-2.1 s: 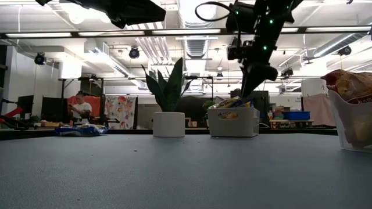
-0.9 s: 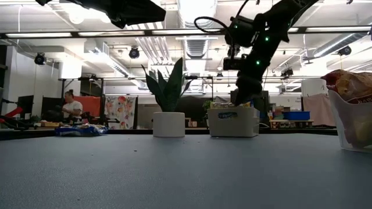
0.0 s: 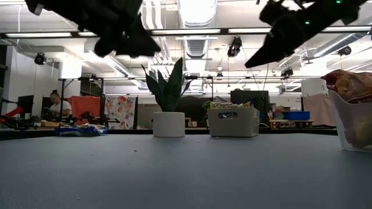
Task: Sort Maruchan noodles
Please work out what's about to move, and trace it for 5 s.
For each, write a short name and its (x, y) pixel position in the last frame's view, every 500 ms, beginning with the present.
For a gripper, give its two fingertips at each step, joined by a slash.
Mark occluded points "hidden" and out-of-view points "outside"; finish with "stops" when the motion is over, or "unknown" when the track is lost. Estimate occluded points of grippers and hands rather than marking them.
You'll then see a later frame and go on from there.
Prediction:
blue Maruchan noodle packet: (81, 130) (81, 130) (81, 130) (81, 130) (81, 130) (81, 130) (81, 129) (83, 129) (96, 129) (105, 130) (177, 119)
robot's left gripper: (154, 53)/(159, 49) (89, 84)/(92, 85) (84, 99)/(85, 100) (84, 103)/(90, 107) (89, 119)/(96, 123) (86, 127)/(94, 130) (83, 132)/(88, 135) (88, 132)/(89, 132) (101, 124)/(101, 124) (112, 121)/(112, 121) (178, 99)/(179, 99)
robot's right gripper: (245, 67)/(245, 67) (253, 59)/(253, 59) (254, 58)/(254, 58) (255, 61)/(255, 61) stops

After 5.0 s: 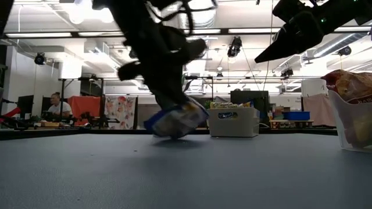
blue Maruchan noodle packet: (177, 119) (181, 129) (183, 134) (183, 134) (183, 134) (183, 134) (185, 133) (186, 132) (185, 132) (183, 132) (181, 131)
robot's left gripper: (178, 99)/(179, 99) (184, 105)/(191, 105) (174, 99)/(173, 101) (167, 96)/(167, 96) (167, 105)/(167, 105) (164, 121)/(164, 121) (164, 135)/(164, 135) (164, 140)/(164, 140) stops
robot's right gripper: (255, 61)/(255, 61) (255, 61)/(255, 61) (256, 59)/(256, 59) (252, 61)/(252, 61) (229, 80)/(229, 80) (216, 95)/(223, 102) (213, 113)/(228, 123) (205, 122)/(222, 132) (194, 121)/(209, 131) (190, 125)/(203, 135) (189, 123)/(198, 130)

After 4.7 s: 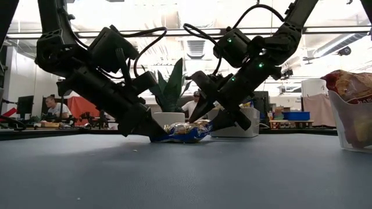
blue Maruchan noodle packet: (183, 132) (181, 130) (180, 130) (179, 127) (184, 104) (207, 66) (237, 77) (236, 96) (237, 107) (238, 108) (239, 110)
robot's left gripper: (165, 139)/(165, 139) (165, 138)/(165, 138) (165, 134)/(166, 136) (158, 121)/(158, 122) (142, 84)/(142, 83) (138, 78)/(138, 76) (138, 79)/(138, 78) (137, 80)/(137, 79) stops
robot's right gripper: (189, 123)/(201, 133) (189, 122)/(196, 128) (190, 123)/(196, 128) (190, 122)/(194, 125) (190, 95)/(194, 98) (215, 58)/(218, 60) (240, 66)/(243, 65) (237, 84)/(240, 84) (236, 98)/(241, 98) (240, 93)/(247, 93) (238, 91)/(238, 91)

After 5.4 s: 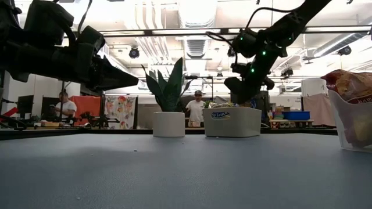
robot's left gripper: (137, 82)/(137, 81) (137, 82)/(137, 81) (137, 82)/(137, 81) (145, 71)/(146, 68) (153, 50)/(153, 49) (113, 39)/(113, 39) (101, 42)/(101, 42) (96, 51)/(96, 51) (97, 56)/(97, 56) stops
robot's right gripper: (238, 105)/(239, 105) (240, 112)/(240, 112) (241, 91)/(241, 91) (246, 66)/(246, 66) (259, 47)/(259, 47) (289, 28)/(288, 28) (301, 31)/(301, 31) (301, 43)/(301, 43) (294, 52)/(294, 52) (291, 63)/(291, 63) (291, 64)/(291, 64)

